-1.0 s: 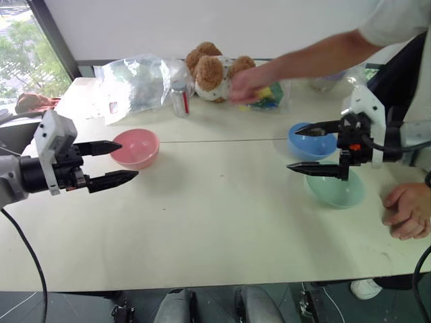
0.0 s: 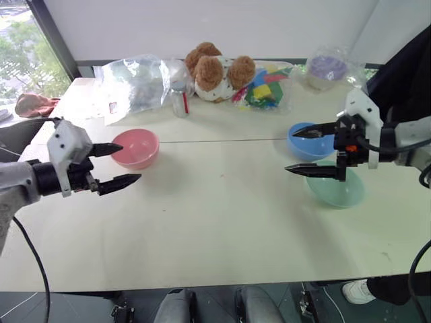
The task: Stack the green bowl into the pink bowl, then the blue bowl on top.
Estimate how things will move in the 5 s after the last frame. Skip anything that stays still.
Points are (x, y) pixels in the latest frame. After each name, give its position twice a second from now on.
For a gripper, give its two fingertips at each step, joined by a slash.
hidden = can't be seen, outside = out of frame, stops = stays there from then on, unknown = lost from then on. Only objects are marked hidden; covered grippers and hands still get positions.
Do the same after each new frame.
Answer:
pink bowl: (135, 149) (135, 149) (140, 149) (222, 172) (224, 182) stops
green bowl: (335, 184) (335, 184) (335, 184) (335, 184) (335, 184) (335, 184) (327, 178) (297, 153) (239, 168) (227, 180) (222, 179)
left gripper: (124, 147)/(142, 175) (131, 146)/(143, 170) (145, 159)/(153, 166) (211, 185)/(213, 196) (230, 183)/(208, 213) (168, 116)/(172, 149) (154, 127)/(162, 156) (142, 133)/(154, 159) (141, 139)/(154, 166) (141, 140)/(156, 166) (145, 141)/(159, 167)
right gripper: (292, 135)/(284, 168) (263, 146)/(257, 180) (258, 145)/(252, 179) (292, 137)/(281, 170) (297, 143)/(285, 175) (313, 160)/(298, 186) (314, 174)/(300, 191) (296, 167)/(282, 178) (238, 185)/(239, 196) (248, 135)/(246, 164) (290, 133)/(281, 155)

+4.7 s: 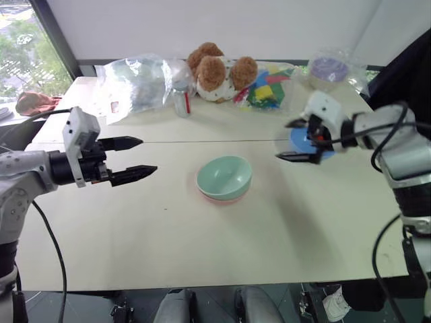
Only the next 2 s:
blue bowl: (312, 141) (309, 139) (288, 147) (238, 169) (218, 177)
right gripper: (284, 127)/(275, 155) (293, 137)/(285, 155) (282, 154)/(278, 166) (241, 180)/(245, 192) (221, 189)/(234, 212)

